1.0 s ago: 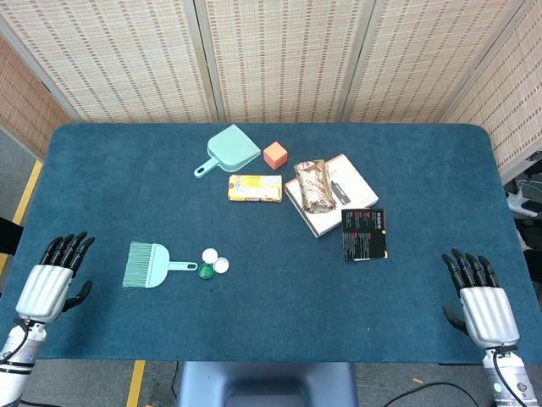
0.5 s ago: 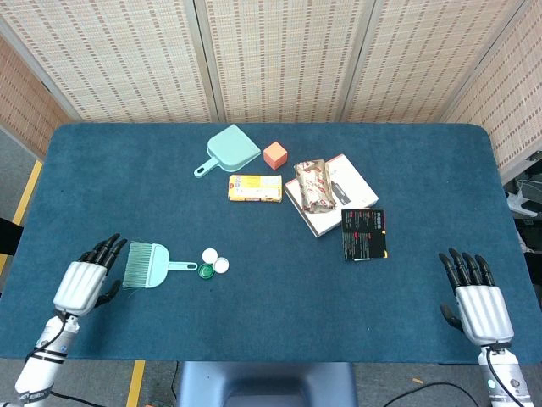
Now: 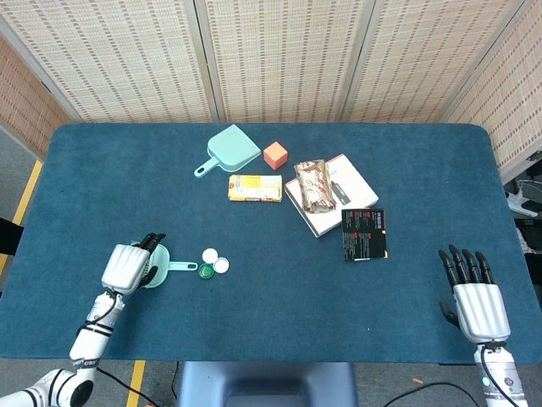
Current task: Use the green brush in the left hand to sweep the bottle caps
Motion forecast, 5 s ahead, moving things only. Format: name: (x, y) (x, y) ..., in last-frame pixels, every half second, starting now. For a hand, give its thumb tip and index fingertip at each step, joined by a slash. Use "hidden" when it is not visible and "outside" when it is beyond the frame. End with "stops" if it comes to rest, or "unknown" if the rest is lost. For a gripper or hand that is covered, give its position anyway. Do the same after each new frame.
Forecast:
green brush: (156, 265) (156, 265) (155, 266) (154, 266) (158, 265) (178, 261) (199, 261) (224, 270) (251, 277) (217, 260) (161, 255)
white bottle cap: (210, 255) (210, 255) (210, 255) (210, 255) (210, 255) (210, 255) (210, 255) hidden hidden (261, 263) (261, 263)
white bottle cap: (221, 265) (221, 265) (221, 265) (221, 265) (221, 265) (221, 265) (223, 266) (229, 267) hidden (255, 278) (255, 278)
green bottle cap: (206, 271) (206, 271) (206, 271) (206, 271) (206, 271) (206, 271) (206, 271) hidden hidden (250, 294) (250, 294)
left robot hand: (156, 267)/(164, 235) (169, 275)/(180, 246) (173, 273)/(182, 251) (172, 271)/(182, 252) (173, 267)/(181, 249) (188, 262)/(189, 242) (207, 261)/(209, 244) (235, 271)/(238, 254) (261, 282)/(267, 266) (225, 273)/(232, 256) (172, 268)/(186, 241)
right robot hand: (441, 302)/(440, 251) (446, 300)/(447, 248) (448, 299)/(449, 248) (449, 299)/(451, 248) (448, 300)/(450, 248) (447, 301)/(449, 250) (451, 300)/(453, 248) (455, 299)/(460, 247) (461, 298)/(467, 247) (458, 300)/(463, 248) (450, 302)/(453, 250)

